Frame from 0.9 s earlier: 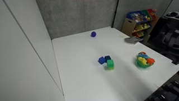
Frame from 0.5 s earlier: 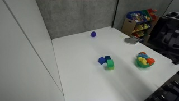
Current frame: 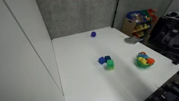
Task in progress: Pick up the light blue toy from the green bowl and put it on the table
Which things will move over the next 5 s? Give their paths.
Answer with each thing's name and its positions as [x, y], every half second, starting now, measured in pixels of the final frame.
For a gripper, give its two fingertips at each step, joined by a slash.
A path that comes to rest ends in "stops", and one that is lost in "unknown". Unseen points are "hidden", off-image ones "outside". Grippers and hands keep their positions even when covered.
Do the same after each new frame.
light blue toy: [143, 56] [143, 56] [143, 56] [143, 56] [143, 56] [143, 56] [143, 56] [143, 56] [143, 55] [139, 49] [132, 63]
gripper: outside/[172, 37] [171, 31]/[163, 34] [167, 36]/[158, 38] [159, 40]/[151, 41] [154, 43]/[146, 45] [152, 50]/[145, 51] [151, 53]/[145, 55] [149, 54]/[147, 55] [147, 53]/[147, 54] [143, 46]/[142, 46] [140, 41]/[137, 43]

